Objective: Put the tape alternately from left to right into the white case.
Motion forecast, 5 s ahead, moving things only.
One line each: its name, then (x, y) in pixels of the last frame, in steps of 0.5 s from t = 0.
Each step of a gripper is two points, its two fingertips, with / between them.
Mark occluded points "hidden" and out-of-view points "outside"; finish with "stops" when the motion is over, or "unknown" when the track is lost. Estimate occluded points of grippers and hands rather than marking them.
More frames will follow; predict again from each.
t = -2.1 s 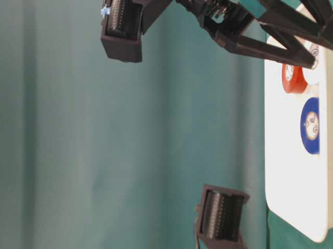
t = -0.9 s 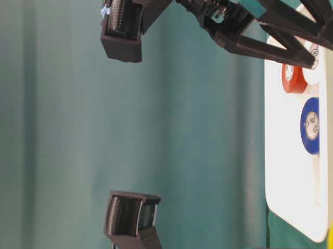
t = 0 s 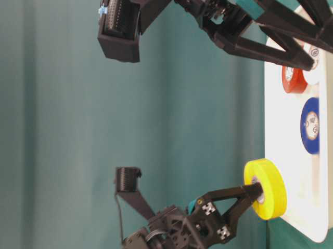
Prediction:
yellow tape roll: (265, 189) (273, 173) (277, 173) (286, 174) (298, 174) stops
left gripper: (263, 189)/(259, 186) (272, 173)/(269, 172) (275, 175)/(271, 173) (278, 177)/(273, 175) (279, 184)/(275, 180) (280, 187)/(274, 182) (291, 204)/(275, 196) (309, 224)/(285, 210) (329, 242)/(304, 222) (332, 246)/(310, 226) (332, 245)/(310, 226)
right gripper: (312, 66)/(332, 50) (312, 66)/(332, 50) (316, 66)/(332, 49) (318, 65)/(332, 49) (318, 65)/(332, 49) (318, 65)/(332, 49) (318, 65)/(332, 49) (318, 65)/(332, 49) (318, 66)/(332, 49) (324, 56)/(332, 38) (332, 42)/(332, 21)

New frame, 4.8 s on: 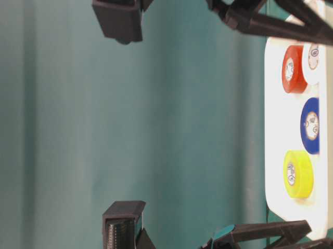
black tape roll: hidden hidden hidden hidden hidden hidden hidden (298, 71) (280, 99) (266, 121) (269, 121)
left gripper: (332, 246)/(311, 226) (332, 244)/(310, 225) (332, 242)/(309, 224) (332, 247)/(313, 227) (332, 248)/(313, 228) (332, 248)/(313, 228) (332, 248)/(314, 228) (332, 248)/(315, 229) stops
right gripper: (332, 42)/(332, 21) outside outside outside outside outside outside (284, 76)/(292, 69) (270, 101)/(276, 98) (260, 122)/(264, 122) (263, 123)/(267, 122)

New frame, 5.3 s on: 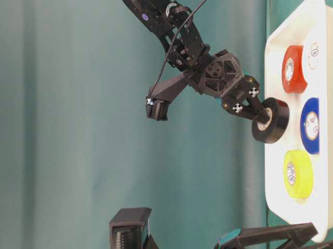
black tape roll: (271, 120) (297, 125) stops
left gripper: (332, 248)/(316, 229) (332, 248)/(316, 229) (332, 248)/(316, 228) (332, 242)/(313, 223) (332, 235)/(312, 218) (332, 226)/(320, 210) (332, 199)/(328, 187) (332, 186)/(332, 174) (332, 179)/(332, 168) (332, 171)/(332, 160) (332, 170)/(332, 159)
right gripper: (265, 122)/(269, 121) (270, 127)/(275, 122) (264, 113)/(270, 109) (255, 92)/(267, 86) (251, 68)/(269, 59) (271, 36)/(292, 15) (271, 35)/(293, 15) (274, 33)/(296, 12) (279, 33)/(302, 11) (281, 32)/(304, 10) (283, 31)/(305, 9)

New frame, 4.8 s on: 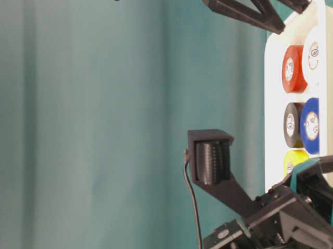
green tape roll: hidden hidden hidden hidden (329, 183) (314, 185) (299, 187) (301, 186) (319, 184) stops
left gripper: (332, 171)/(332, 160) (332, 167)/(332, 159) (332, 176)/(332, 168) (332, 184)/(332, 177) (331, 191)/(327, 184) (322, 189)/(312, 184) (314, 188)/(296, 184) (311, 187)/(289, 184) (315, 188)/(291, 182) (317, 192)/(294, 184) (324, 205)/(303, 192)

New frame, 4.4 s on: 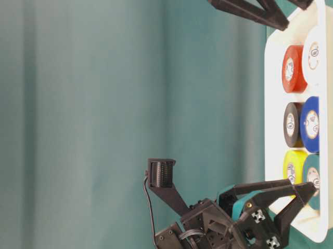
left gripper: (316, 188)/(291, 182) (322, 202)/(301, 190) (329, 216)/(310, 198) (332, 227)/(321, 205) (332, 234)/(328, 212) (327, 245)/(306, 236) outside outside outside outside outside
right gripper: (286, 27)/(309, 5) (286, 27)/(309, 5) (286, 27)/(309, 5) (287, 26)/(310, 5) (285, 23)/(307, 3) (267, 7)/(287, 1) outside outside outside outside outside

